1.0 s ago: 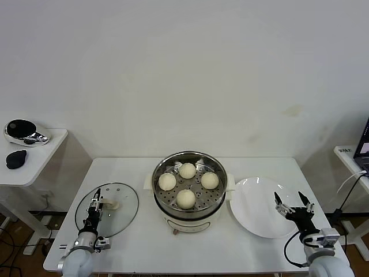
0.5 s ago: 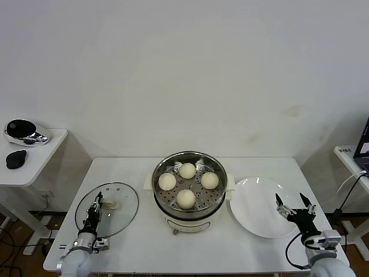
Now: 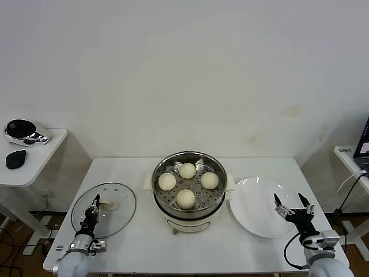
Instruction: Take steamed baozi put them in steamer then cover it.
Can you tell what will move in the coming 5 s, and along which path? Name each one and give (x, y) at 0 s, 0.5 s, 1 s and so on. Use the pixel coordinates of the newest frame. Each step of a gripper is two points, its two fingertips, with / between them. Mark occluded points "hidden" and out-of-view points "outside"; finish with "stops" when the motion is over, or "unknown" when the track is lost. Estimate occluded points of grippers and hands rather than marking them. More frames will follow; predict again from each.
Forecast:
glass lid with white handle: (103, 210) (92, 203) (87, 192) (109, 177) (145, 163) (179, 166) (189, 174) (189, 178) stops
robot's left gripper: (98, 194)/(99, 195) (86, 185)/(86, 187) (71, 175)/(72, 176) (95, 159)/(96, 161) (133, 143)/(134, 145) (170, 143)/(171, 145) (184, 152)/(184, 153) (187, 158)/(187, 160) (185, 160)/(185, 161) (186, 161)/(186, 162) (186, 160)/(187, 165)

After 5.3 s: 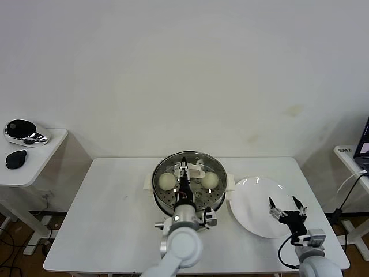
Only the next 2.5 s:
robot's left gripper: (184, 157)/(186, 169) (166, 151)/(175, 168) (113, 157)/(136, 168) (100, 199)/(126, 203) (99, 220)/(124, 221) (96, 224)/(121, 225)
robot's right gripper: (292, 197)/(270, 197) (291, 198)/(269, 198) (281, 199)/(259, 200) (278, 204)/(256, 205) (276, 207)/(254, 208) (278, 207)/(256, 209)

